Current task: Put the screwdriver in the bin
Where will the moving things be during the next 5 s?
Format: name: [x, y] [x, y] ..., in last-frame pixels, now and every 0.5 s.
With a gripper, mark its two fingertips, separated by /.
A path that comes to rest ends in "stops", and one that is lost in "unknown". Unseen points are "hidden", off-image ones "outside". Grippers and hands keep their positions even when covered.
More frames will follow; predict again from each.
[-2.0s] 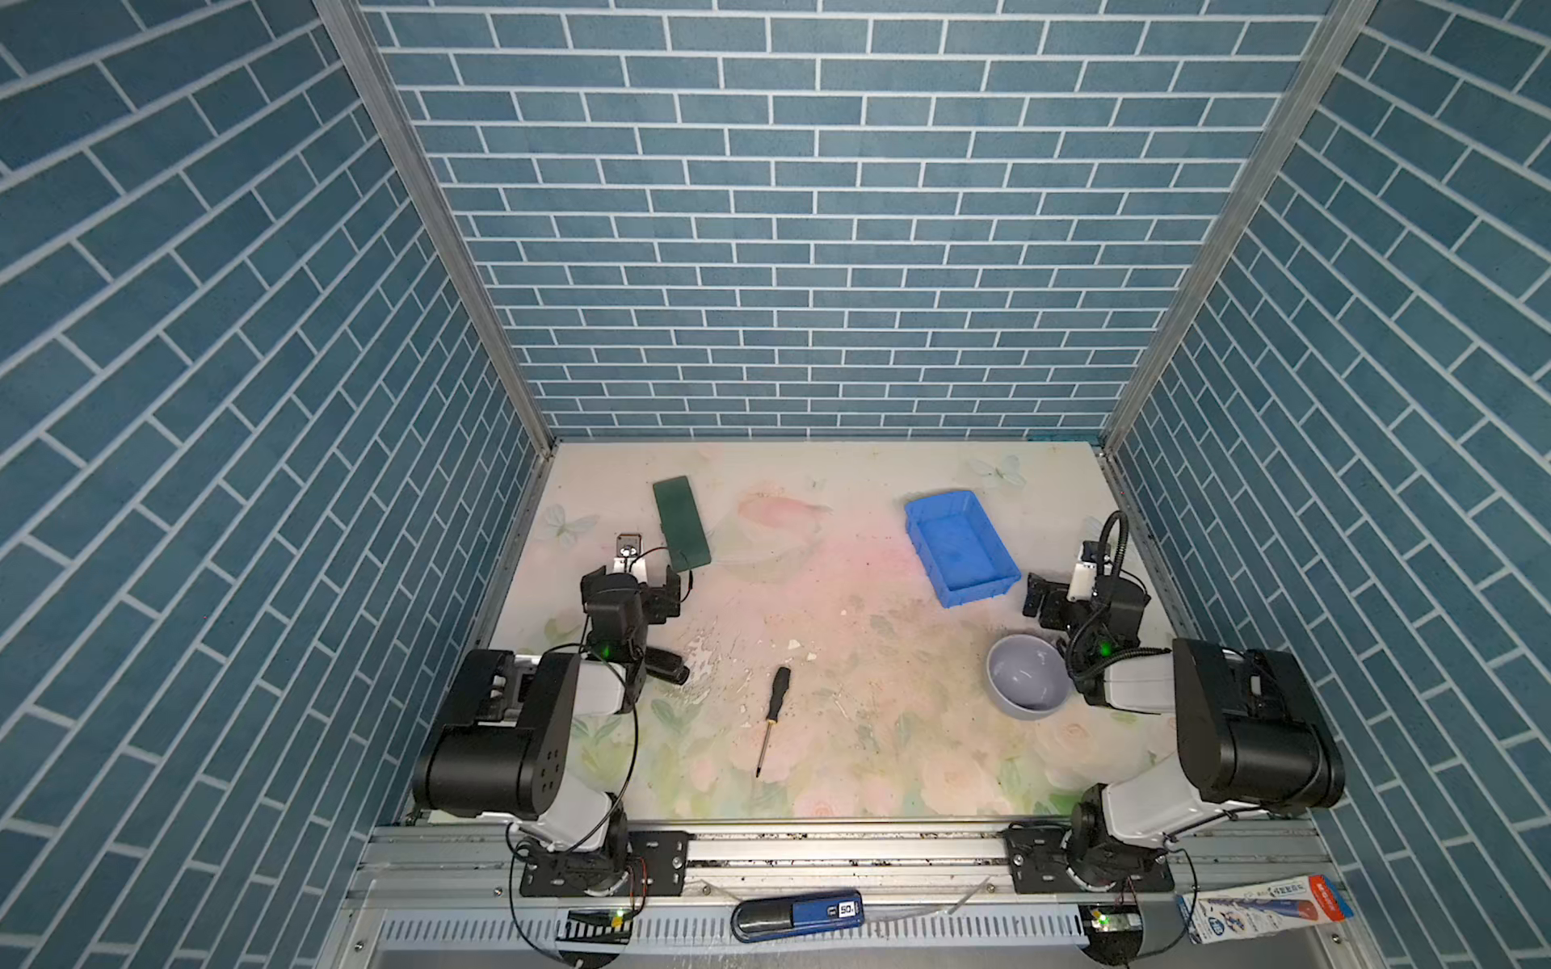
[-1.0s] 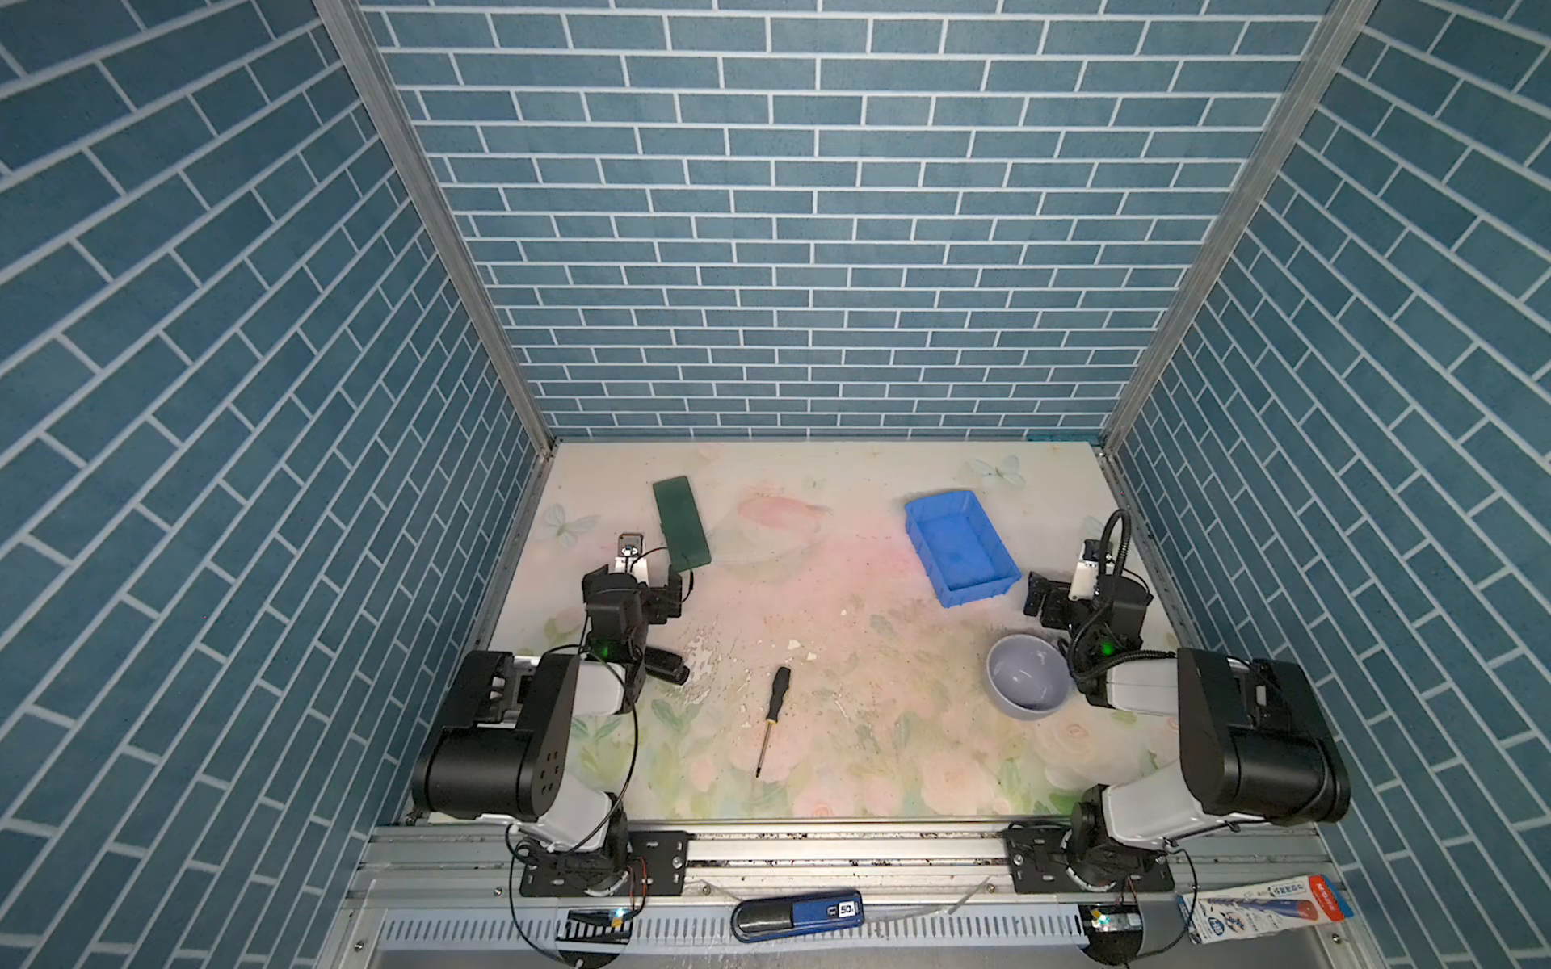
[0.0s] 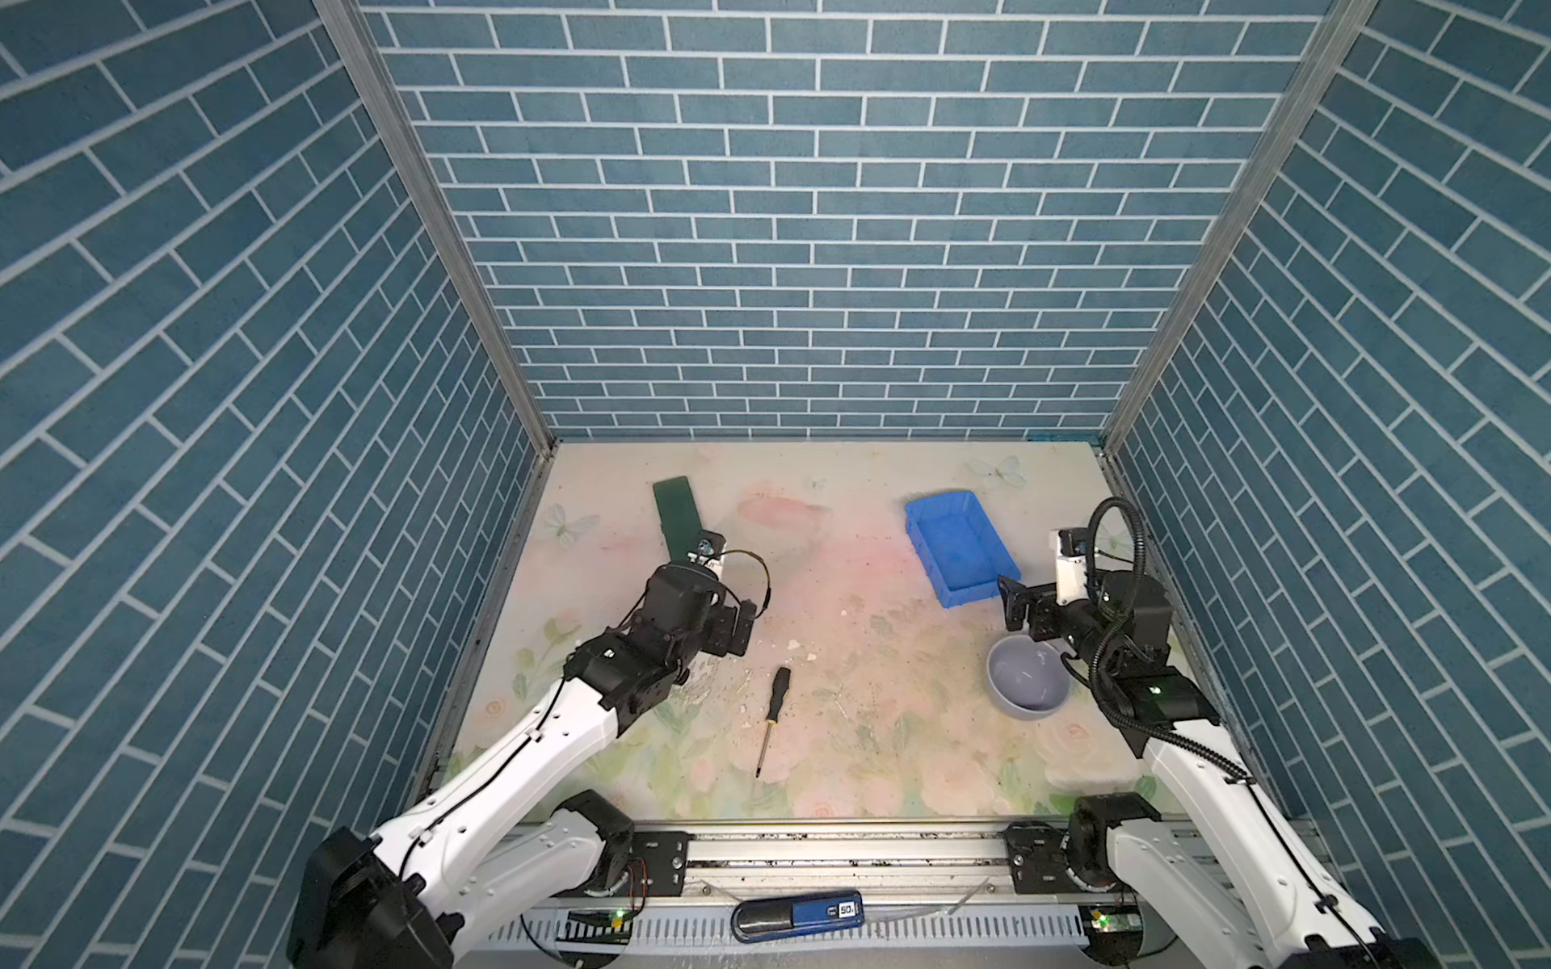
black and yellow screwdriver: [773, 715] [773, 715] [773, 715] [776, 710] [786, 670] [816, 588] [876, 536] [889, 521] stops
left gripper: [686, 589]/[754, 606] [741, 668]/[801, 678] [764, 684]/[810, 692] [775, 682]/[792, 687] [781, 642]/[798, 646] [805, 553]/[820, 557] [861, 493]/[871, 503] [874, 478]/[884, 488] stops
right gripper: [1008, 630]/[999, 581] [985, 670]/[951, 620] [974, 683]/[935, 635] [973, 681]/[934, 633] [962, 665]/[923, 616] [930, 615]/[900, 577] [892, 554]/[886, 540] [893, 535]/[890, 523] [907, 522]/[903, 510] [898, 515]/[896, 500] [889, 522]/[890, 510]

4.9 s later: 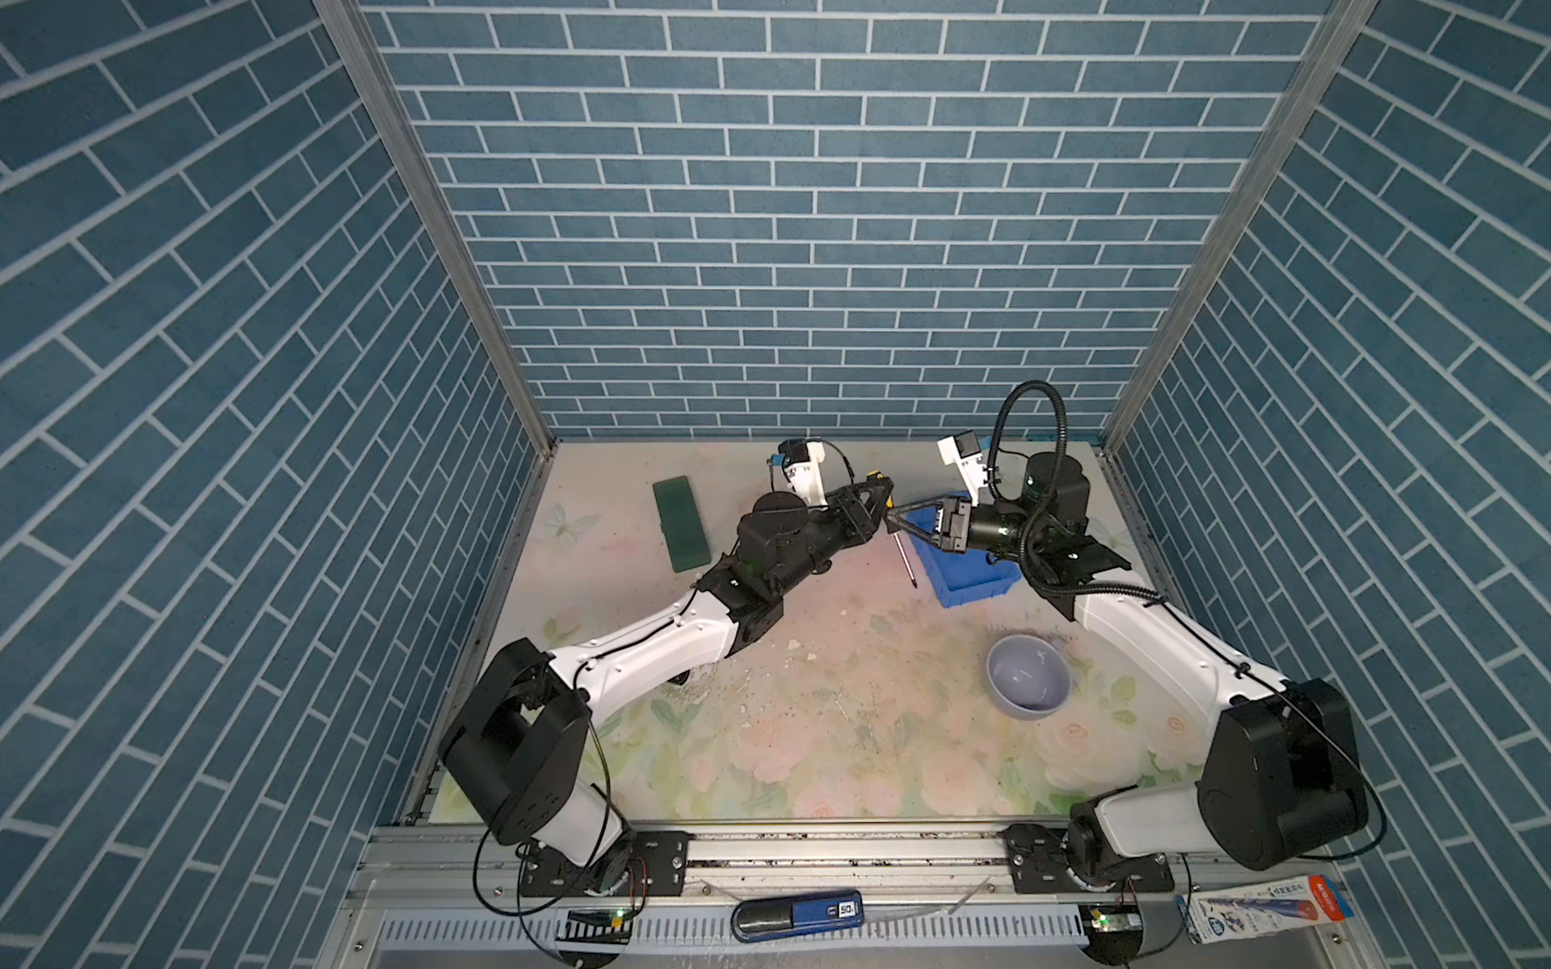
black and yellow screwdriver: [894, 526] [899, 523] [920, 518] [972, 505] [981, 526] [975, 526] [955, 537] [940, 547] stops
left gripper: [880, 482]/[889, 492] [884, 481]/[892, 492] [902, 473]/[897, 492] [880, 511]/[899, 514] [888, 585]/[912, 586] [896, 598]/[920, 599] [882, 595]/[910, 599] [768, 555]/[834, 577] [608, 581]/[691, 586] [596, 594]/[676, 596] [591, 575]/[669, 575]
right gripper: [889, 521]/[889, 509] [892, 525]/[895, 516] [914, 524]/[917, 514] [967, 517]/[967, 507] [976, 530]/[976, 518] [970, 527]/[970, 517] [972, 527]/[966, 508] [1015, 535]/[1008, 499] [1032, 598]/[1042, 562] [1028, 613]/[1040, 572] [1025, 609]/[1037, 568]

